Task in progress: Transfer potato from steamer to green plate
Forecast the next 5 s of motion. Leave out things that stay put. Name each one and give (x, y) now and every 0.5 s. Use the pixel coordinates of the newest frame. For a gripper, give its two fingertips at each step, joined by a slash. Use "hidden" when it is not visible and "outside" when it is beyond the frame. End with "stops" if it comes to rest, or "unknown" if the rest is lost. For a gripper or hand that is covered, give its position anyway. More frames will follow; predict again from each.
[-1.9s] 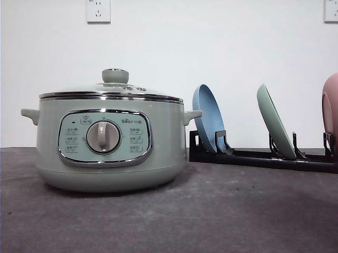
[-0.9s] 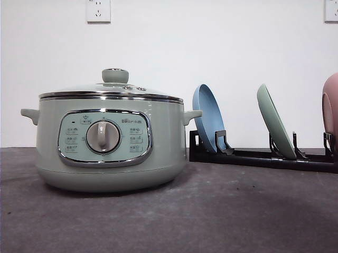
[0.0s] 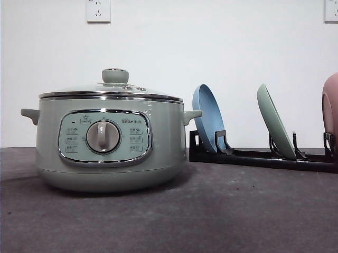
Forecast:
green plate: (276, 122) (276, 122) (276, 122) (276, 122) (276, 122) (276, 122) (276, 122) (276, 122) (277, 122) (273, 110) (264, 73)
robot's right gripper: outside outside outside outside outside (263, 2)/(289, 15) (244, 62)/(267, 68) (245, 92)/(260, 95) (254, 99)/(255, 99) (251, 91)/(251, 92) (243, 46)/(243, 46)

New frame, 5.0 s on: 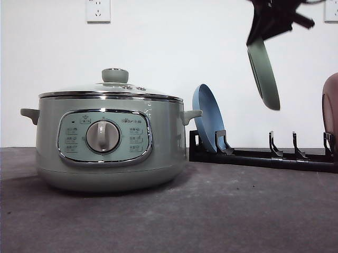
green plate: (264, 73) (275, 60) (281, 77) (278, 140) (275, 191) (278, 206) stops
robot's left gripper: outside outside outside outside outside outside outside outside outside outside (87, 14)/outside
robot's right gripper: (243, 46)/(243, 46) (245, 12)/(245, 13) (251, 55)/(251, 55) (258, 131)/(258, 131) (248, 211)/(248, 210) outside/(250, 242) (179, 128)/(197, 124) outside outside stops

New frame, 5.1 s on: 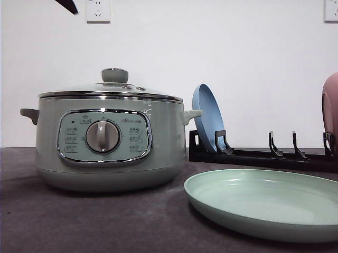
glass steamer lid: (111, 89) (111, 89) (111, 89) (111, 89) (111, 89) (111, 89) (99, 77) (73, 61) (18, 34) (2, 32) (0, 33)
robot's left gripper: (97, 23)/(123, 5) (121, 72)/(147, 63) (122, 93)/(148, 88) (122, 97)/(148, 93) (126, 97)/(142, 94) (133, 95)/(134, 95) (132, 92)/(132, 92) (99, 56)/(99, 56) (36, 31)/(36, 31) (11, 31)/(11, 31) (10, 31)/(10, 31)
robot's right gripper: outside outside outside outside outside outside outside outside outside outside (131, 4)/(150, 23)

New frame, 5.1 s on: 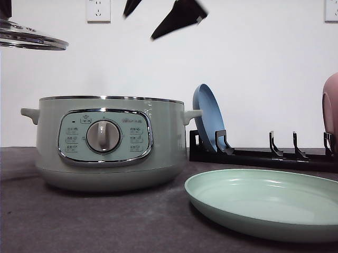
glass steamer lid: (0, 33) (0, 33) (0, 33) (0, 33) (0, 33) (1, 33) (17, 31) (40, 28) (56, 25) (66, 24) (79, 23)
orange-brown potato: hidden hidden hidden hidden hidden (130, 59) (175, 63) (235, 68) (274, 94) (279, 162) (279, 188)
robot's left gripper: (10, 31)/(10, 31) (10, 31)/(10, 31) (10, 31)/(10, 31) (10, 31)/(10, 31) (10, 31)/(10, 31) (11, 31)/(11, 31) (24, 30)/(24, 30) (55, 27)/(55, 27) (76, 24)/(76, 24) (83, 23)/(83, 23) (100, 18)/(100, 18)
robot's right gripper: (122, 19)/(141, 35) (100, 89)/(122, 97) (94, 118)/(118, 123) (93, 134)/(117, 137) (99, 143)/(111, 144) (106, 85)/(118, 89) (165, 3)/(176, 9) (234, 28)/(245, 33) (244, 117)/(258, 121) (254, 185)/(271, 188) (239, 178)/(282, 187)

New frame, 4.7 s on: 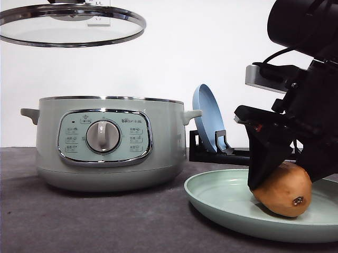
glass steamer lid: (71, 23) (87, 23) (100, 59) (110, 85) (111, 87) stops
robot's left gripper: (89, 21)/(89, 21) (106, 19)/(106, 19) (123, 59)/(123, 59) (133, 89)/(133, 89) (134, 92)/(134, 92) (134, 95)/(135, 95) (130, 98)/(150, 93) (119, 32)/(140, 22) outside outside outside
robot's right gripper: (250, 186)/(276, 191) (231, 138)/(271, 150) (243, 46)/(280, 61) (256, 24)/(294, 40) (256, 24)/(294, 40) (256, 24)/(294, 40) (256, 24)/(294, 40) (254, 25)/(291, 43) (245, 21)/(280, 49) (258, 34)/(277, 50) (267, 41)/(267, 41)

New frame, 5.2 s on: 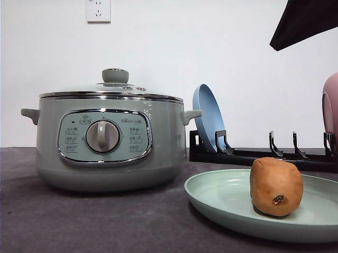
robot's right gripper: (267, 41)/(267, 41) (267, 41)/(267, 41) (267, 41)/(267, 41) (267, 41)/(267, 41) (267, 41)/(267, 41) (267, 41)/(267, 41) (267, 41)/(267, 41) (267, 41)/(267, 41) (273, 40)/(273, 40) outside outside

